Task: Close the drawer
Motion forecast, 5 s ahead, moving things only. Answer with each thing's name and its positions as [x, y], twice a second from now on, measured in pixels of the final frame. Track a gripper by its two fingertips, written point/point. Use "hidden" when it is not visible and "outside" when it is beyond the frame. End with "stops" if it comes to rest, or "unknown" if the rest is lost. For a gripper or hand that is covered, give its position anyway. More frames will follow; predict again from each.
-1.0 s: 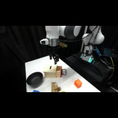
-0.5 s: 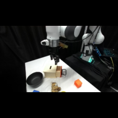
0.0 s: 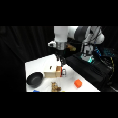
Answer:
wooden drawer with red front and black handle: [59, 72] [59, 72] [59, 72] [59, 72] [58, 71] [56, 71] [55, 71] [54, 71] [53, 71] stops
black robot gripper: [58, 61]/[62, 67] [64, 64]/[68, 70] [65, 67]/[68, 72] [64, 70]/[66, 74] [62, 72]/[64, 75] [60, 72]/[61, 75] [58, 72]/[59, 75] [57, 72]/[58, 75] [56, 72]/[57, 75] [57, 69]/[58, 73] [58, 65]/[60, 69]

